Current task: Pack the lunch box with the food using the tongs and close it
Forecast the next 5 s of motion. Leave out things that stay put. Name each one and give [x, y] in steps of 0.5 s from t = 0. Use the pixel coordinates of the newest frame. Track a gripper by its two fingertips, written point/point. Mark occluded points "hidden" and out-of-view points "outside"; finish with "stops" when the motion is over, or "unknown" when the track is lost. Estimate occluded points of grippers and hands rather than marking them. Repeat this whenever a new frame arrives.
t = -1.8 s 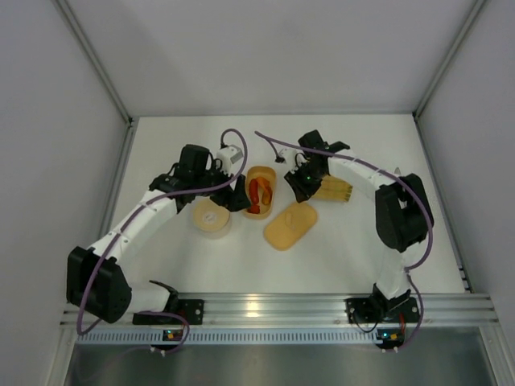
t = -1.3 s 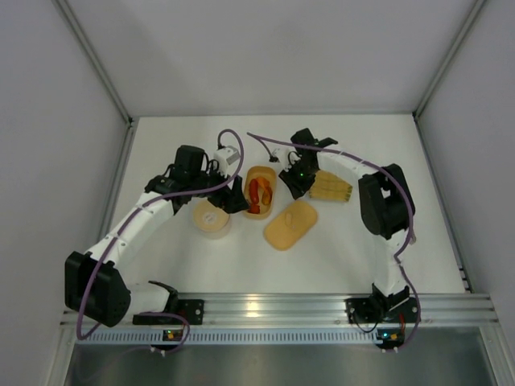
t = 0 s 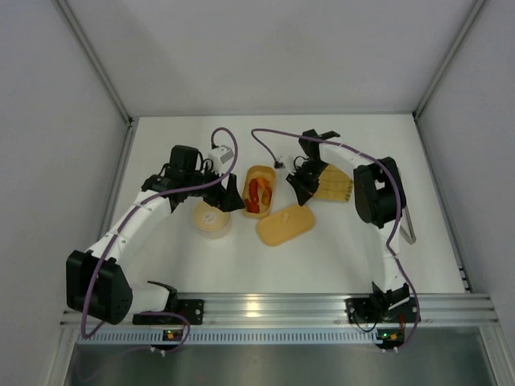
tan oval lunch box lid: [286, 225] [286, 228] [287, 232] [289, 236] [289, 236] [290, 236] [290, 235] [290, 237] [290, 238] [290, 237] [284, 241]
robot's left gripper: [230, 196]/[245, 205] [235, 200]/[249, 209] [256, 206]/[265, 217] [271, 214]/[277, 225] [276, 223]/[281, 232] [277, 221]/[282, 230] [277, 218]/[282, 229] [276, 218]/[281, 226] [281, 223]/[283, 228] [282, 226]/[282, 226] [276, 229]/[276, 229]

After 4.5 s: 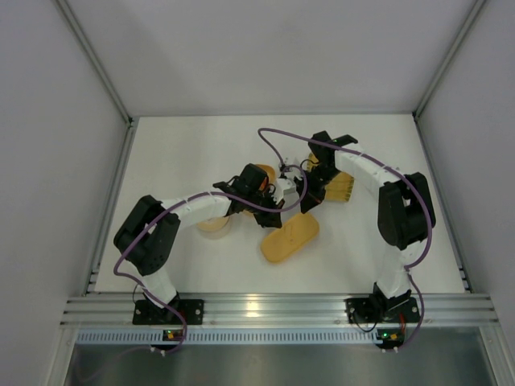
tan oval lunch box lid: [290, 237] [284, 241] [280, 234] [272, 215] [259, 189] stops
robot's left gripper: [282, 226]/[282, 226] [276, 229]/[276, 229] [270, 228]/[270, 228] [260, 201]/[260, 201] [243, 182]/[243, 182] [241, 179]/[241, 179] [241, 181]/[241, 181] [242, 181]/[242, 181] [242, 182]/[242, 182] [233, 183]/[247, 185] [243, 157]/[259, 166]
robot's right gripper: [302, 212]/[302, 212] [299, 212]/[302, 205] [290, 197]/[301, 181] [295, 167]/[312, 153] [299, 163]/[319, 152] [298, 167]/[318, 158] stops

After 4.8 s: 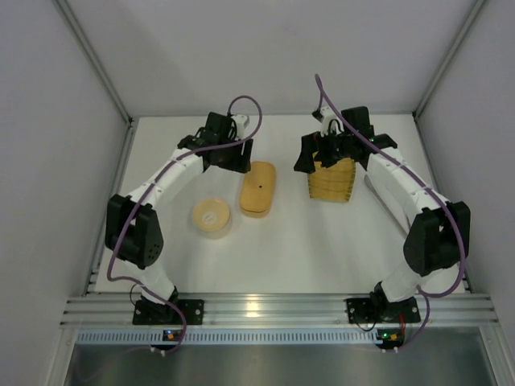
robot's left gripper: [234, 165]/[250, 169] [250, 166]/[256, 184] [258, 172]/[258, 190] [260, 178]/[258, 196] [261, 181]/[257, 198] [261, 191]/[256, 208] [260, 194]/[255, 211] [259, 194]/[256, 211] [256, 194]/[253, 212] [257, 183]/[256, 201] [261, 179]/[262, 197]
robot's right gripper: [295, 168]/[314, 159] [298, 167]/[316, 158] [314, 160]/[333, 154] [314, 164]/[332, 158] [313, 165]/[330, 158] [301, 159]/[310, 158] [274, 155]/[282, 155] [261, 168]/[270, 166] [259, 175]/[267, 172] stops

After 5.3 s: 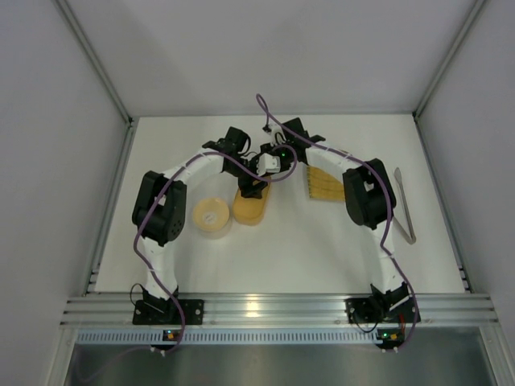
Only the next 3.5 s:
tan oval lunch box lid: [252, 194] [252, 194] [250, 196] [249, 200] [246, 209] [243, 218] stops
tan oval lunch box with food: [252, 198] [252, 198] [250, 200] [249, 204] [246, 213] [243, 222] stops
robot's left gripper: [261, 180]/[262, 198] [260, 181]/[261, 198] [256, 182]/[259, 201] [228, 148]/[240, 162] [186, 159]/[202, 165] [179, 172]/[198, 178] [173, 172]/[194, 175] [157, 178]/[183, 180]
robot's right gripper: [259, 177]/[267, 175] [259, 178]/[267, 175] [258, 180]/[264, 178] [255, 183]/[261, 179] [249, 193]/[253, 189] [246, 202]/[252, 194] [263, 168]/[277, 154] [334, 190]/[358, 185]

